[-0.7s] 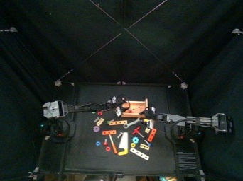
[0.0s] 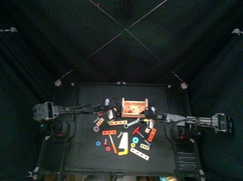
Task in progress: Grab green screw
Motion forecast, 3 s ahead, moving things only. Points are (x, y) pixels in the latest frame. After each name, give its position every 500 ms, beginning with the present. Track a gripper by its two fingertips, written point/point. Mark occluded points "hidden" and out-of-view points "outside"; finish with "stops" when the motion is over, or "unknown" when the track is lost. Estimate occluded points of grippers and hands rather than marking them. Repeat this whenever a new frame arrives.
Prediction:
robot's left gripper: (122, 106)/(123, 114) (110, 117)/(110, 125) (110, 119)/(110, 127) stops

